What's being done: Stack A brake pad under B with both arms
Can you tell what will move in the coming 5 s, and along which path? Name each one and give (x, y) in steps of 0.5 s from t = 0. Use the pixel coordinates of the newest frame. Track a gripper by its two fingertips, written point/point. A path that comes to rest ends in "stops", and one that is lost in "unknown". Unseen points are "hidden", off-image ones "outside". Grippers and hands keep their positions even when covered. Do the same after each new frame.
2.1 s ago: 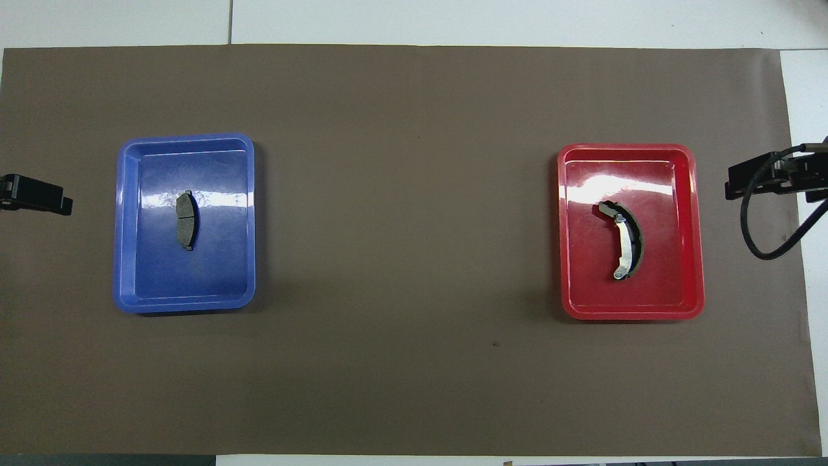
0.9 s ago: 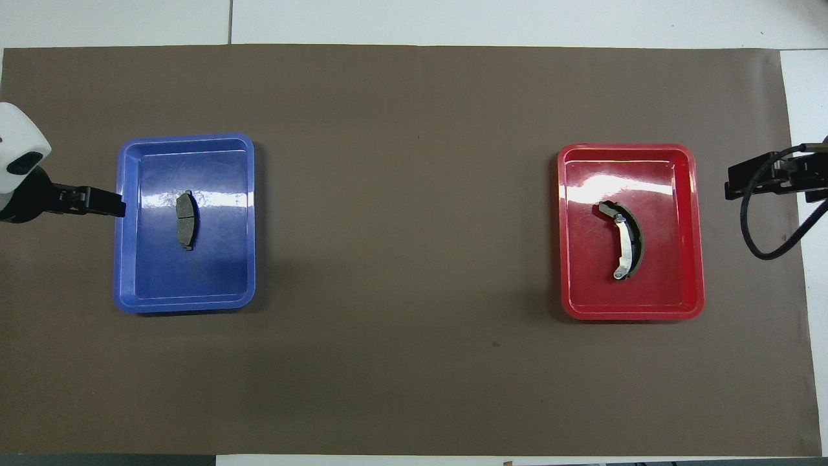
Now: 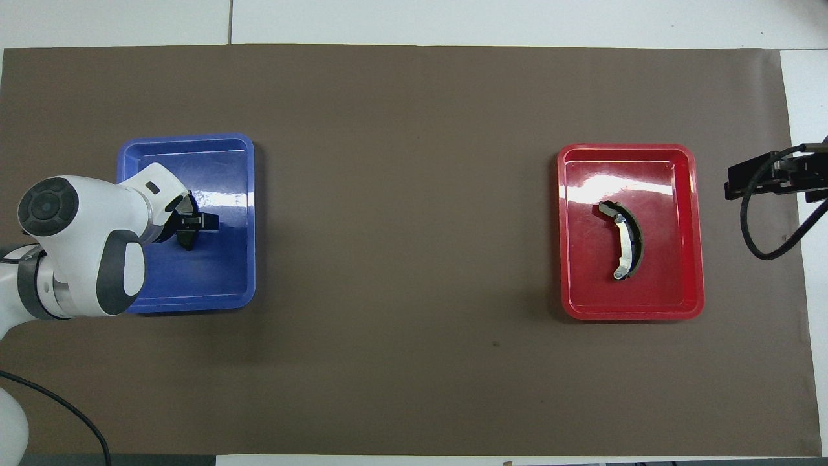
small dark brake pad: (186, 220) (199, 212) (220, 204) (345, 214) (394, 226) stops
curved brake shoe: (624, 239) (624, 239) (624, 239) (624, 239) (624, 239) (624, 239) (621, 239) (610, 219) (527, 204) (450, 205) (411, 213)
robot's left gripper: (208, 215)/(165, 216) (199, 214)/(178, 215) (228, 197)/(209, 197) (354, 204)/(335, 204) (403, 226)/(386, 224) (410, 219)/(367, 216) (292, 195)/(241, 197) (132, 192)/(74, 196) (4, 207)/outside (12, 212)/outside (8, 214)/outside
robot's right gripper: (809, 192)/(733, 190) (805, 192)/(729, 190) (795, 198)/(722, 196) (703, 216)/(648, 217) (657, 224)/(611, 227) (650, 230)/(605, 235) (635, 230)/(615, 232) (628, 208)/(607, 211) (543, 191)/(521, 196) (462, 191)/(441, 195) (425, 200)/(404, 204)

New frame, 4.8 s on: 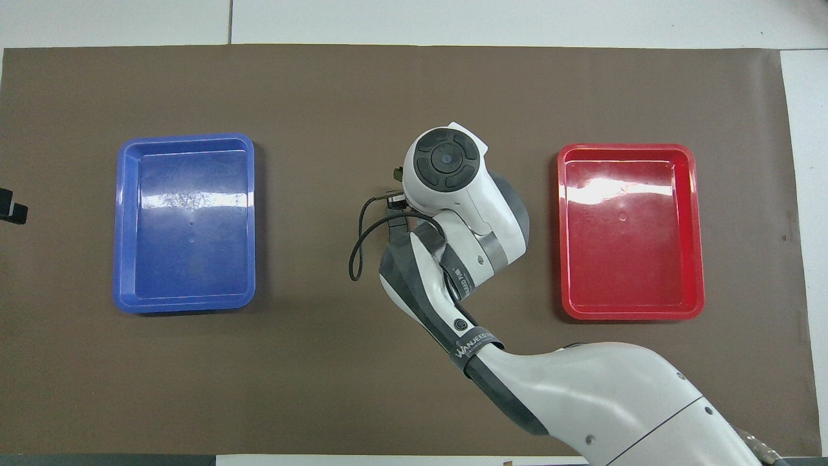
curved brake shoe: (420, 210) (401, 217) hidden hidden hidden hidden (399, 230) stops
robot's right gripper: (436, 198)/(415, 201) (416, 204)/(396, 208) (415, 209)/(396, 212) (414, 218)/(395, 220) (416, 220)/(396, 222) (419, 223)/(382, 228) (476, 180)/(426, 178) (609, 149)/(552, 142) (723, 170)/(658, 162) (789, 202)/(718, 191) (818, 202)/(741, 193)

